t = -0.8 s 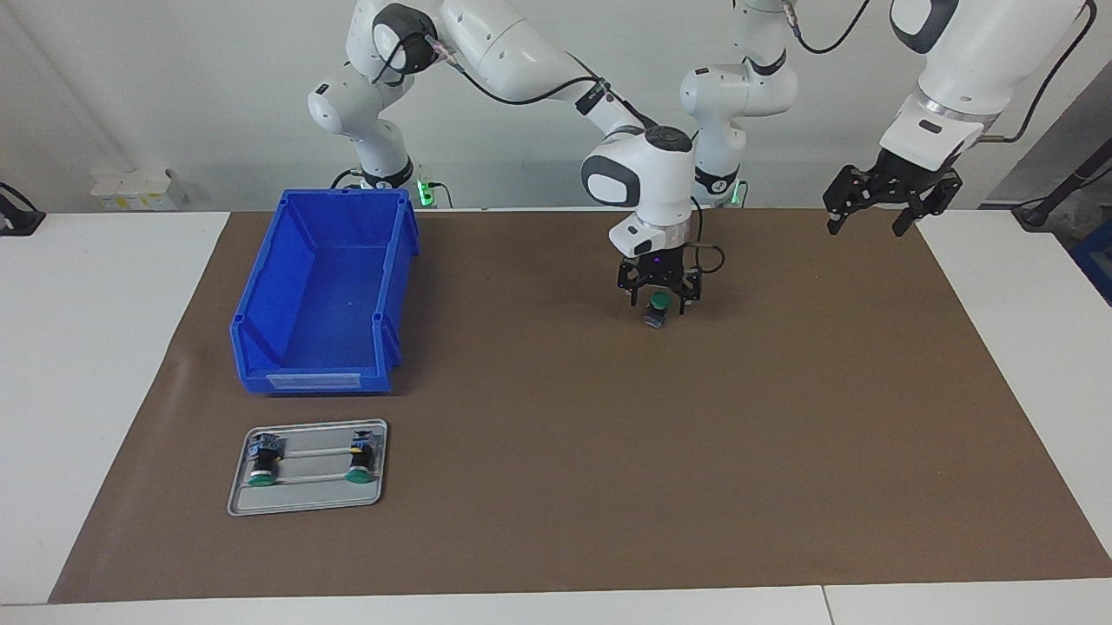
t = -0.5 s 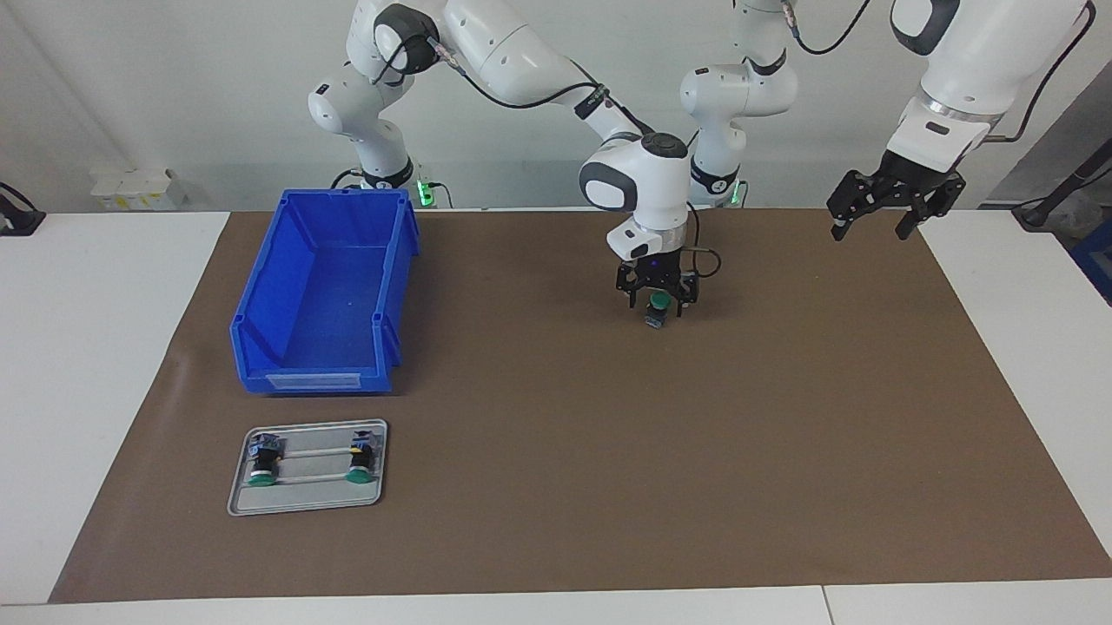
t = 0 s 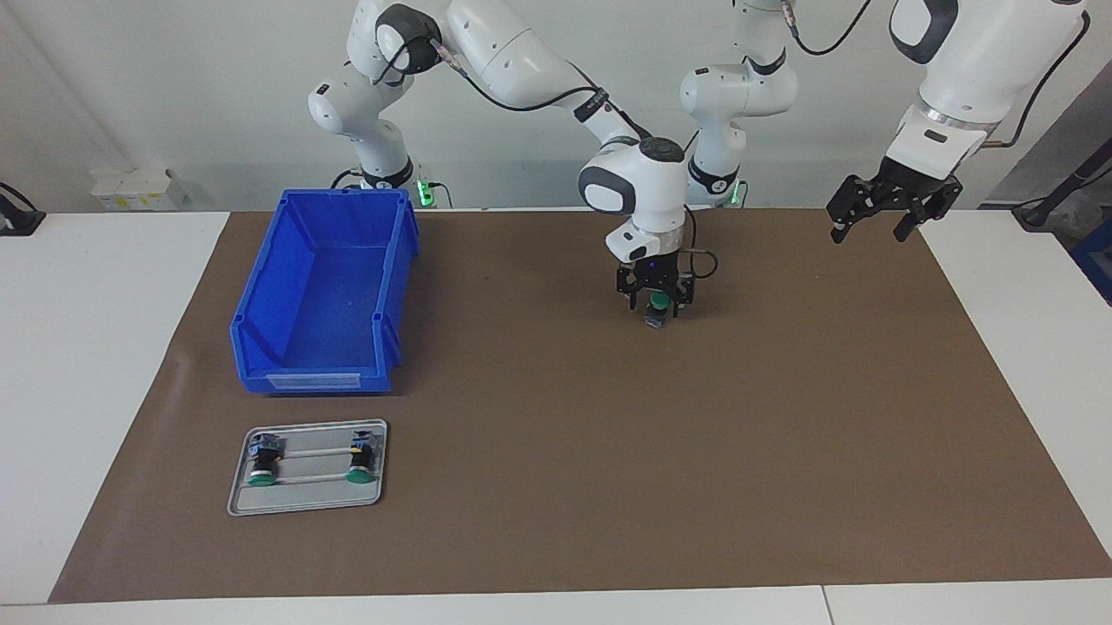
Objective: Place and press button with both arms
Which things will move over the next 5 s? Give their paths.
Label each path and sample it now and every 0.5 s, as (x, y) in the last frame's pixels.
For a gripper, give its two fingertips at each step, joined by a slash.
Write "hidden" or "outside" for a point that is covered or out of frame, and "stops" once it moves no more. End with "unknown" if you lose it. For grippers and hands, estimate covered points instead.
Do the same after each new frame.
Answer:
green-capped push button: (657, 311) (613, 312) (569, 313) (499, 310) (335, 292) (313, 296) (333, 304) (337, 306) stops
robot's right gripper: (635, 309)/(675, 316) (647, 314)/(667, 318) (631, 319)/(652, 323) (493, 318)/(517, 323) (311, 291)/(336, 293) (308, 302)/(330, 303) (327, 310)/(347, 311) (310, 305)/(353, 308) (267, 263)/(319, 266) (206, 209)/(267, 214) (190, 221)/(254, 226)

